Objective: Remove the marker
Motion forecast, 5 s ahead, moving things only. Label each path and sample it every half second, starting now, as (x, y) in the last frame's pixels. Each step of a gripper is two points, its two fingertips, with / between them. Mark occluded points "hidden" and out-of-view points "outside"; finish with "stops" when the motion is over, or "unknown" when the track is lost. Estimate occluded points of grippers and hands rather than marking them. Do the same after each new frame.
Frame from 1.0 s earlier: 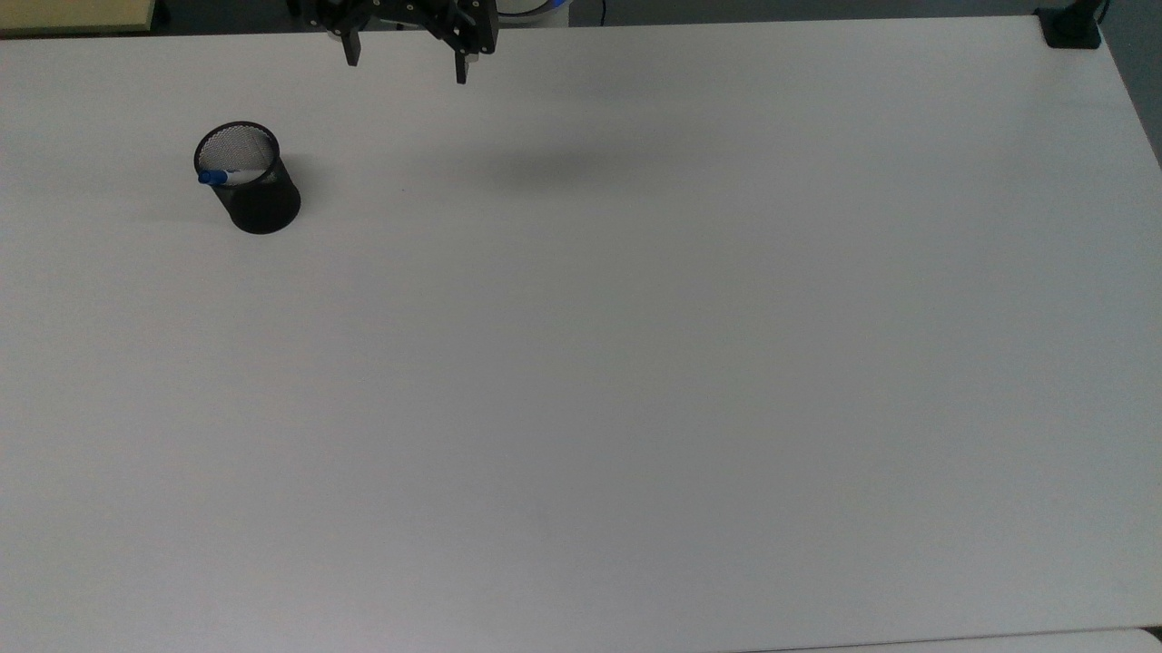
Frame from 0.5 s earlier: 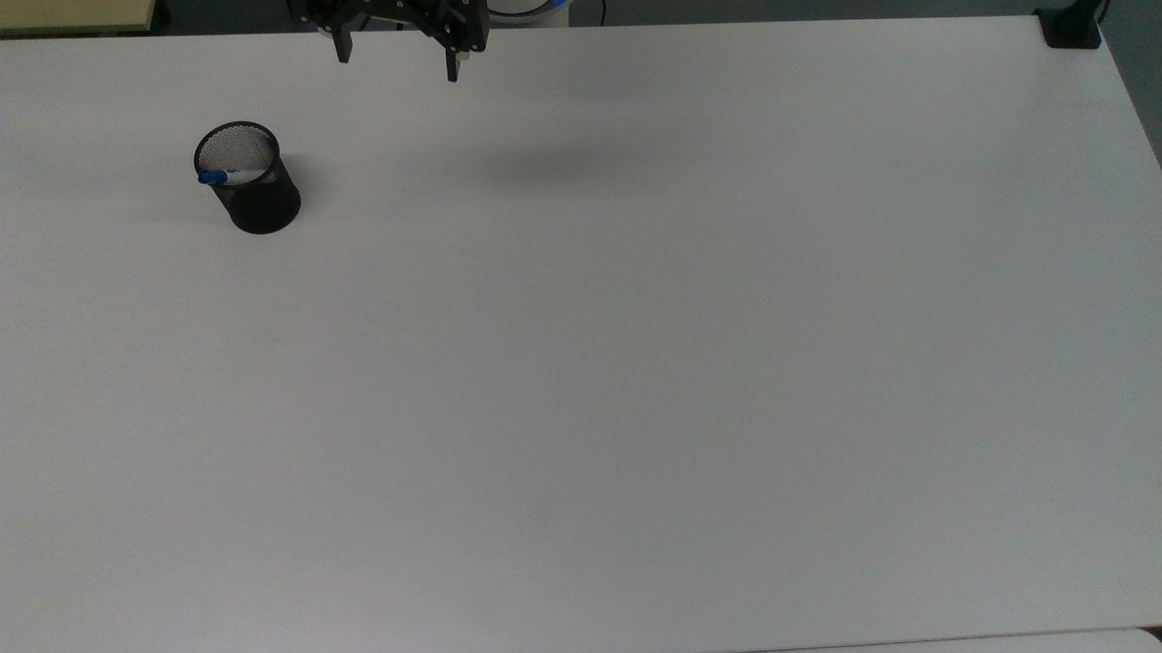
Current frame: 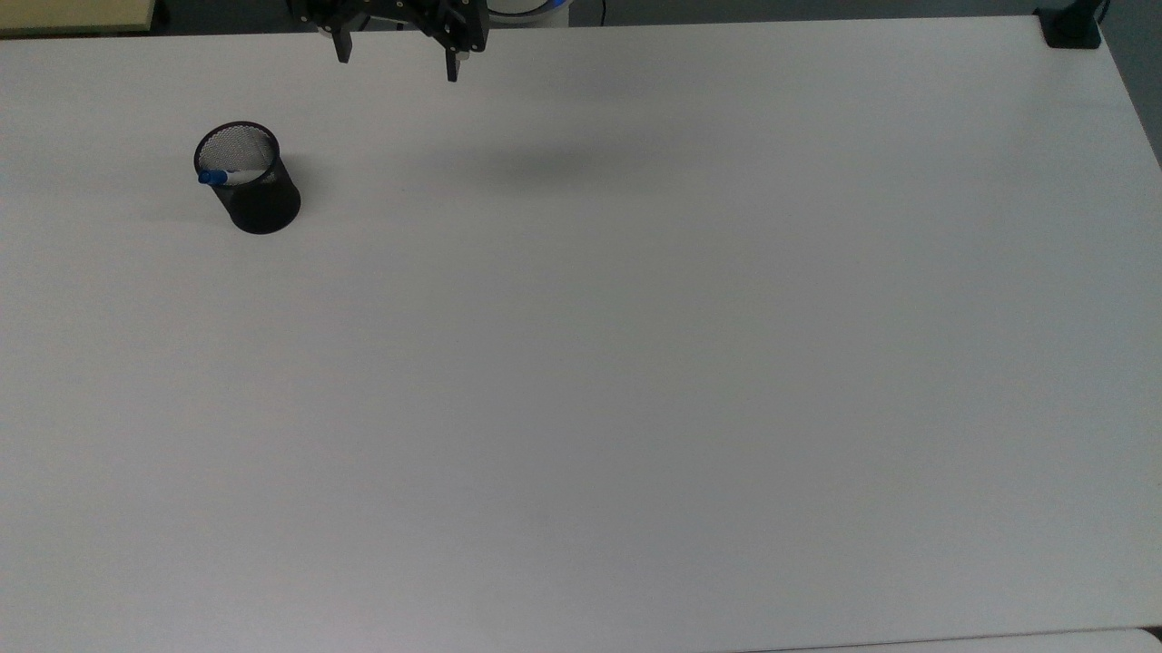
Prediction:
white marker with blue cap: (240, 178) (240, 178) (240, 178) (240, 178) (240, 178) (240, 178) (240, 178) (240, 178) (243, 179) (242, 178) (235, 152)
black two-finger gripper: (343, 62)/(452, 82) (340, 58)/(450, 80) (310, 51)/(419, 75) (233, 54)/(337, 80) (176, 79)/(272, 106) (159, 116)/(244, 145) (168, 153)/(237, 176) (188, 179)/(234, 195) (204, 186)/(229, 196) (199, 187)/(221, 194) (186, 154)/(208, 161)

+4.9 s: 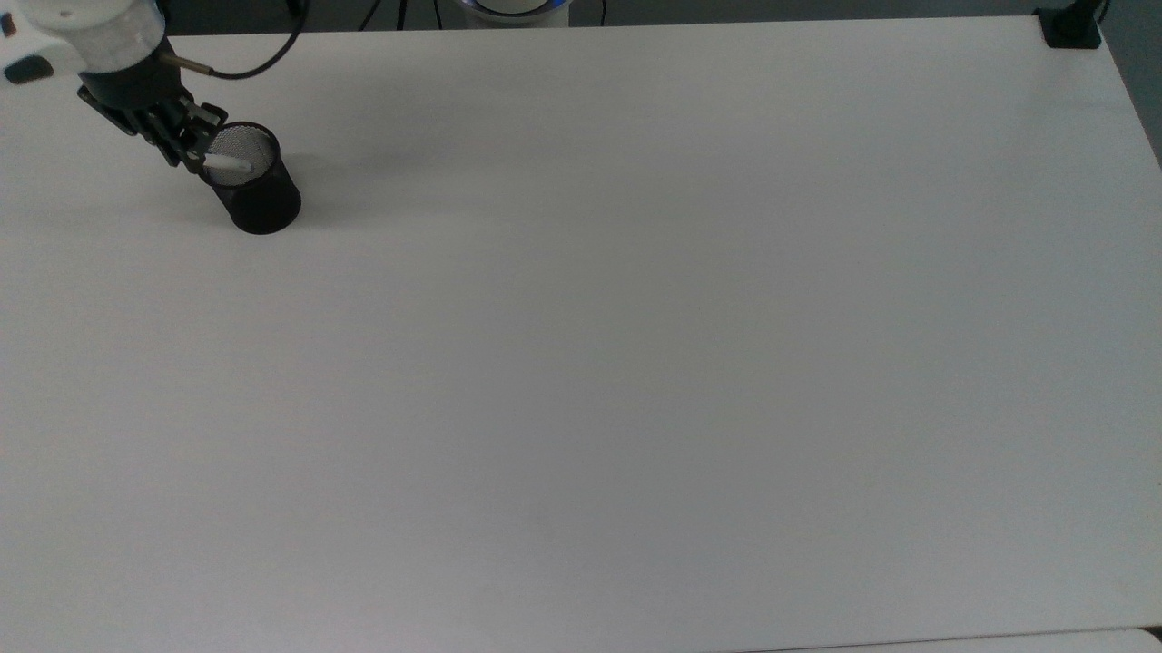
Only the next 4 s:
white marker with blue cap: (225, 163) (261, 122) (389, 117) (485, 168) (526, 215) (548, 253) (609, 273) (671, 269) (706, 267)
black two-finger gripper: (174, 167)/(196, 174) (217, 119)/(240, 125) (360, 123)/(385, 125) (469, 183)/(492, 183) (515, 227)/(544, 227) (510, 245)/(554, 245) (485, 223)/(553, 225) (442, 175)/(541, 182) (429, 156)/(530, 165)

